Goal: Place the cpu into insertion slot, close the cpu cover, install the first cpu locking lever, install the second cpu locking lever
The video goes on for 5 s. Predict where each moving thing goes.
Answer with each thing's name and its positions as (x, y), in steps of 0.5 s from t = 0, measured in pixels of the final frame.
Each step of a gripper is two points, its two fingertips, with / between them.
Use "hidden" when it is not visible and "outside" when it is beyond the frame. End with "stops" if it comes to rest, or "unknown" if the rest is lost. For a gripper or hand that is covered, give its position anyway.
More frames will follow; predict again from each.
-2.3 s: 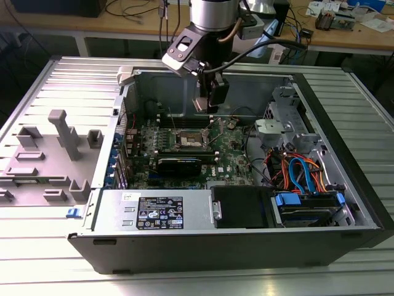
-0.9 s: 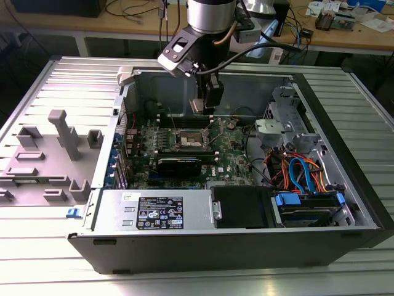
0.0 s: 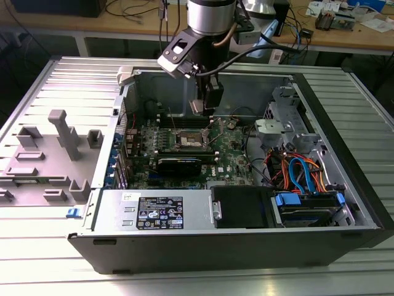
square silver CPU: (199, 106) (199, 107) (199, 108) (199, 108) (199, 108) (199, 109) (199, 110) (199, 112) (198, 113) stops
gripper: (207, 114)/(202, 100) (206, 115)/(202, 101) (206, 115)/(202, 102) (206, 116)/(202, 102) (206, 116)/(202, 102) (206, 116)/(202, 103) (206, 117)/(201, 104) (204, 120)/(200, 106) (204, 122)/(201, 109) stops

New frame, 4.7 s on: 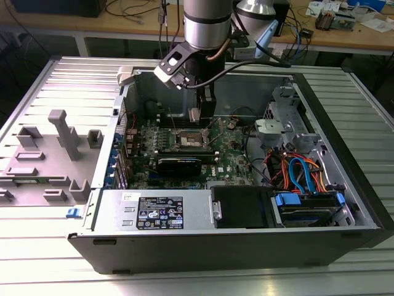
square silver CPU: (198, 115) (198, 115) (198, 115) (198, 117) (197, 119) (194, 120) stops
gripper: (203, 123)/(201, 109) (203, 123)/(201, 109) (203, 123)/(201, 110) (203, 124)/(201, 111) (201, 127)/(199, 113) (197, 129)/(196, 116) stops

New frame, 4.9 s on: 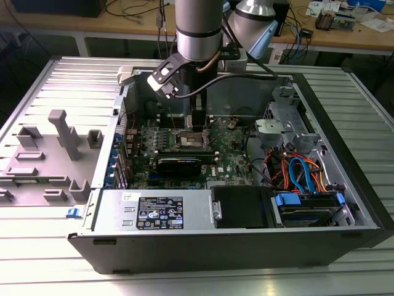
square silver CPU: (193, 121) (193, 123) (193, 124) (193, 126) (193, 128) (192, 130) (192, 132) (191, 134) stops
gripper: (197, 129)/(197, 116) (198, 131)/(197, 118) (197, 132)/(196, 119) (196, 134)/(195, 121) (196, 136)/(195, 123) (195, 138)/(194, 125) (194, 141)/(193, 128) (194, 142)/(193, 129) (193, 143)/(192, 130) stops

